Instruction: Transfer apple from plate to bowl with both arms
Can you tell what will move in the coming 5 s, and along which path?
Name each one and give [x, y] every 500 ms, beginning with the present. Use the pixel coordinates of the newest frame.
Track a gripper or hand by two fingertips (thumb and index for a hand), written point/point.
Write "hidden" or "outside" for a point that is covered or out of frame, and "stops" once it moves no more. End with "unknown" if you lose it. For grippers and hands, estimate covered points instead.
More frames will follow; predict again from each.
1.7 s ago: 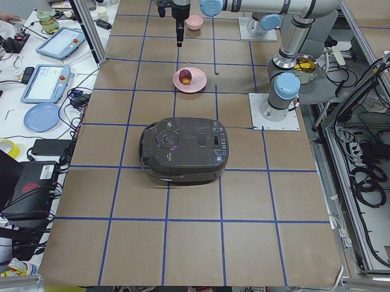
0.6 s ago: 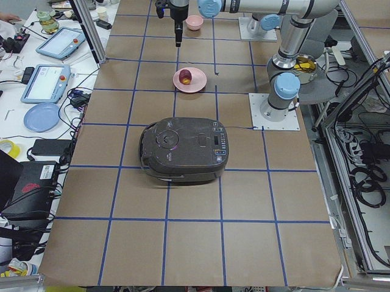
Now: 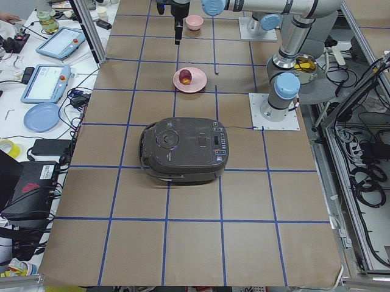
red apple: [185, 77] [185, 77] [185, 77] [185, 77] [185, 77] [185, 77] [185, 77] [183, 74] [181, 72] [179, 69] [178, 64]
small pink bowl: [194, 23] [194, 23] [194, 23] [195, 23] [195, 23] [201, 25] [211, 28] hidden hidden hidden [194, 38]
robot's left gripper: [177, 46]/[177, 33] [178, 46]/[177, 33] [177, 46]/[177, 34] [178, 45]/[177, 33] [178, 52]/[176, 41] [180, 67]/[179, 56] [185, 76]/[184, 66] [186, 81]/[185, 72] [186, 84]/[186, 77] [181, 78]/[181, 70] [179, 70]/[179, 62]
robot's right gripper: outside outside outside outside outside outside outside [193, 19]/[193, 12] [196, 25]/[196, 20] [196, 23]/[196, 23] [192, 25]/[192, 25]

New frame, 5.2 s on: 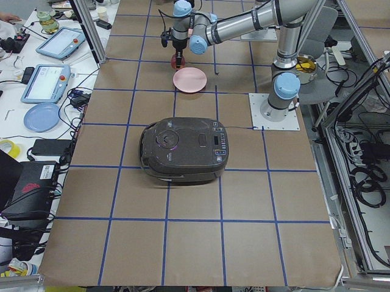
red apple: [177, 62] [178, 59] [178, 56] [179, 52] [183, 46] [186, 45] [190, 44] stops
small pink bowl: [194, 38] [193, 41] [191, 44] stops
robot's left gripper: [178, 68]/[178, 61] [179, 66]/[179, 58] [180, 62]/[179, 54] [180, 60]/[179, 52] [184, 52]/[182, 44] [191, 47]/[188, 39] [193, 48]/[191, 41] [192, 51]/[190, 44] [190, 48]/[188, 38] [189, 52]/[187, 43] [184, 61]/[183, 52]
robot's right gripper: [191, 29]/[191, 29] [191, 40]/[191, 39] [192, 43]/[192, 42] [186, 32]/[187, 24] outside outside stops

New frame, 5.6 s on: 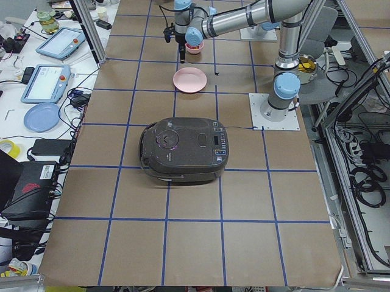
human hand: outside [10, 27]/[15, 25] outside outside outside [15, 24]/[23, 18] stops
robot's left gripper: [182, 64]/[182, 54] [178, 67]/[179, 56] [183, 51]/[183, 39] stops

